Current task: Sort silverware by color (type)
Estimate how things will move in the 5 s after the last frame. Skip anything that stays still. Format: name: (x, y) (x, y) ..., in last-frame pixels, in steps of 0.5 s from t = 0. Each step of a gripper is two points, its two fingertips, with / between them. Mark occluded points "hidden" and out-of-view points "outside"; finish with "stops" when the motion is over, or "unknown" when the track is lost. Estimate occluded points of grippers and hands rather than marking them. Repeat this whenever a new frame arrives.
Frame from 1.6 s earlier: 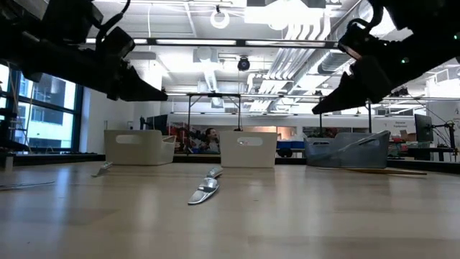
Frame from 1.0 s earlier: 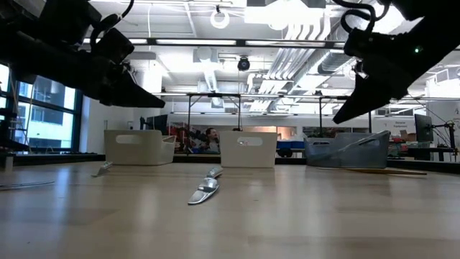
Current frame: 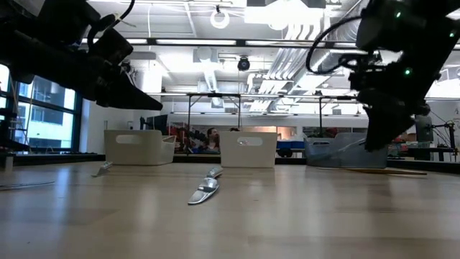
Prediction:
gold knife: (374, 170) (374, 170) (374, 170) (374, 170) (376, 171) (374, 172) (342, 173) (323, 172) (322, 169) (322, 165) (314, 155)
silver knife: (208, 186) (208, 186) (208, 186) (208, 186) (208, 186) (208, 186) (208, 186) (208, 186) (224, 186) (235, 186) (235, 186)
robot's left gripper: (161, 107)/(161, 107) (161, 108)/(161, 108) (161, 108)/(161, 108) (160, 111)/(160, 111) (160, 111)/(160, 111) (158, 110)/(158, 110) (171, 102)/(170, 102) (233, 133)/(232, 137) (270, 157)/(269, 166) (271, 157)/(271, 167) (272, 161)/(272, 163)
robot's right gripper: (368, 150)/(375, 149) (375, 161)/(384, 159) (376, 164)/(385, 162) (374, 166)/(382, 164) (379, 179)/(384, 178) (364, 175)/(365, 175) (344, 177)/(345, 177) (328, 171)/(328, 171) (320, 173)/(320, 173) (310, 162)/(310, 162) (307, 156)/(307, 156)

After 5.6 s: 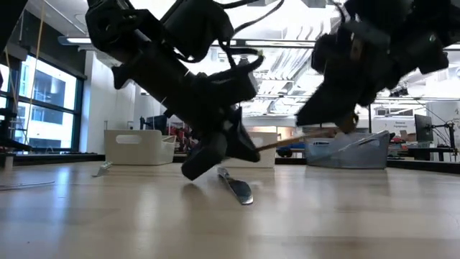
gold knife: (295, 140) (248, 132) (201, 123) (154, 114) (152, 133) (152, 142) stops
silver knife: (235, 186) (235, 186) (235, 186) (235, 186) (235, 186) (235, 186) (235, 186) (235, 186) (235, 186) (235, 186) (252, 182)
robot's left gripper: (259, 157)/(259, 157) (225, 126)/(225, 126) (167, 89)/(167, 89) (153, 119)/(153, 119) (149, 139)/(149, 139) (149, 139)/(151, 139) (167, 111)/(167, 111) (180, 96)/(180, 96) (168, 110)/(168, 110) (163, 114)/(163, 114) (162, 117)/(162, 117)
robot's right gripper: (298, 120)/(298, 126) (314, 76)/(314, 80) (321, 79)/(321, 79) (321, 79)/(321, 79) (321, 79)/(321, 79) (321, 79)/(321, 79) (320, 80)/(320, 80) (302, 77)/(302, 77) (264, 88)/(264, 91) (222, 140)/(235, 142) (215, 179)/(227, 176)

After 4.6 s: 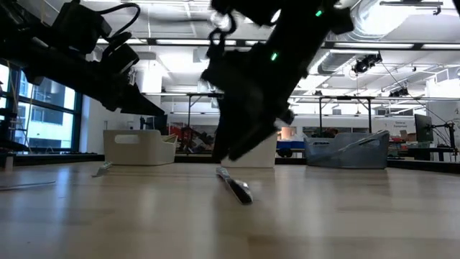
silver knife: (235, 186) (256, 181) (248, 147) (241, 114) (241, 126) (241, 135) hidden hidden hidden hidden hidden
robot's right gripper: (217, 157)/(231, 157) (221, 179)/(230, 175) (225, 176)/(226, 176) (223, 115)/(223, 115) (226, 93)/(226, 93) (226, 129)/(226, 129) (227, 111)/(233, 112) (265, 99)/(265, 99) (400, 140)/(400, 140) outside outside

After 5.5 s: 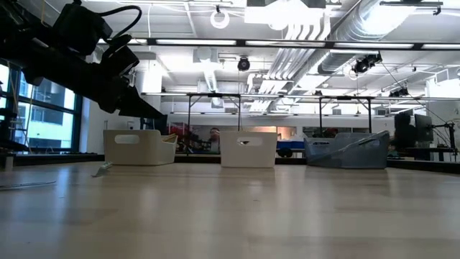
gray knife: hidden hidden (367, 119) (369, 159) (370, 169) (370, 169) (370, 169) (368, 167) (348, 158) (321, 109) (339, 112)
robot's right gripper: outside outside (364, 123)/(364, 123) (349, 112)/(349, 112) (368, 125)/(368, 125) (399, 162)/(402, 160) (419, 176)/(424, 174) (404, 174)/(404, 174) (387, 163)/(387, 163) (356, 119)/(357, 120) (368, 107)/(368, 107)

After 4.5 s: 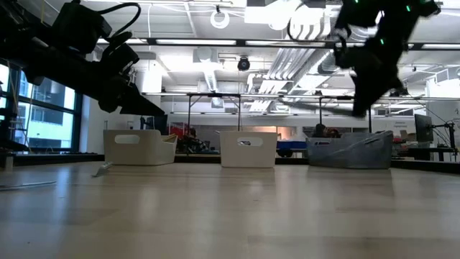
gray knife: (321, 109) (339, 112) (352, 122) (349, 131) (351, 142) stops
robot's left gripper: (163, 114)/(163, 114) (164, 113)/(164, 113) (164, 114)/(164, 114) (164, 114)/(164, 114) (162, 117)/(162, 117) (113, 126)/(113, 126) outside outside outside outside (98, 126)/(98, 126)
robot's right gripper: (356, 119)/(357, 120) (368, 107)/(368, 107) (389, 113)/(389, 113) (382, 120)/(382, 120) (369, 118)/(370, 115) (315, 95)/(315, 95) (275, 58)/(275, 58) (274, 51)/(274, 51) (275, 52)/(275, 52) (270, 57)/(270, 57) (240, 95)/(239, 95)

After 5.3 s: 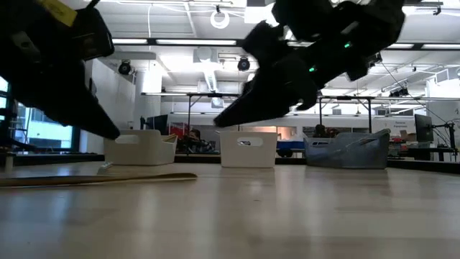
gold knife: (92, 179) (95, 180) (98, 181) (112, 175) (160, 148) (168, 136) (176, 124) (194, 81) (205, 44) (202, 35) (204, 36)
robot's left gripper: (116, 134)/(115, 134) (47, 158)/(39, 156) outside outside (89, 152)/(89, 152) (119, 143)/(119, 143) (120, 110)/(116, 105) (98, 63)/(93, 58) outside outside outside
robot's right gripper: (220, 123)/(218, 123) (192, 149)/(190, 146) (192, 149)/(190, 146) (190, 149)/(188, 144) (184, 143)/(181, 136) (201, 159)/(200, 156) (189, 148)/(189, 148) (169, 74)/(169, 74) outside outside outside

